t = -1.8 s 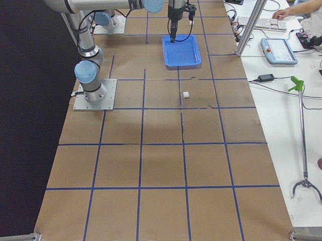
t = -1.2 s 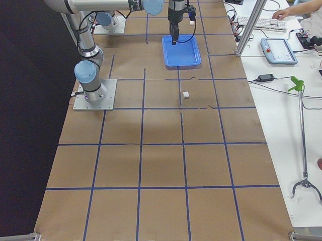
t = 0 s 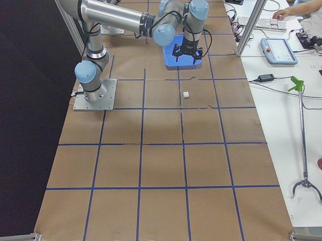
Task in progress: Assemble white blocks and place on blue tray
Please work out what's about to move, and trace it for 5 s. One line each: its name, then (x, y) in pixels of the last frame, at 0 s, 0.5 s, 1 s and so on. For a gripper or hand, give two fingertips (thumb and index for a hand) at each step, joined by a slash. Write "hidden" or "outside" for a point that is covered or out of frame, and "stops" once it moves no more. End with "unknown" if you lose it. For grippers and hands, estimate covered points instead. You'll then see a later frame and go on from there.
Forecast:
white block: hidden hidden (194, 23) (189, 29) (181, 39) (180, 47) hidden hidden hidden hidden hidden
robot's left gripper: (190, 18)/(190, 24) (191, 21)/(191, 24) (193, 21)/(192, 24) (190, 27)/(187, 28) (181, 40)/(177, 40) (180, 48)/(176, 48) (183, 45)/(173, 45) (178, 20)/(166, 22) outside/(159, 3) outside outside
robot's right gripper: (177, 61)/(193, 64) (182, 72)/(197, 72) (186, 84)/(199, 82) (185, 91)/(198, 89) (180, 94)/(192, 92) (180, 94)/(191, 93) (184, 94)/(190, 93) (188, 89)/(193, 88) (188, 69)/(193, 69) (184, 52)/(188, 52) (181, 46)/(185, 46)

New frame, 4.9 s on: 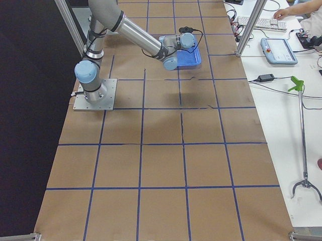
human hand: (277, 18)/(274, 18) (276, 17)/(273, 18) (275, 17)/(271, 18) (275, 17)/(271, 18) (276, 15)/(272, 17) (276, 13)/(274, 15) (277, 9)/(276, 12) (280, 5)/(278, 9) stops
robot's right gripper: (181, 46)/(186, 46) (179, 50)/(183, 50) stops

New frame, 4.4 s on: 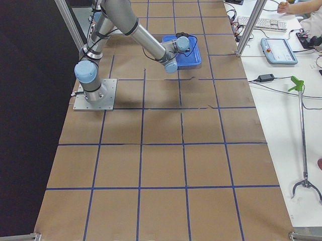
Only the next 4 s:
human hand: (281, 4)/(278, 8) (280, 4)/(277, 8) (279, 5)/(276, 9) (278, 7)/(275, 11) (277, 8)/(274, 13) (275, 8)/(271, 11) (277, 7)/(273, 10) (277, 7)/(273, 11) (278, 9)/(274, 14)
robot's right gripper: (177, 50)/(182, 51) (177, 51)/(181, 51) (177, 50)/(182, 51) (175, 50)/(183, 51) (176, 48)/(187, 50) (177, 48)/(188, 53) (181, 47)/(190, 55) (179, 40)/(183, 50) (173, 29)/(173, 38)

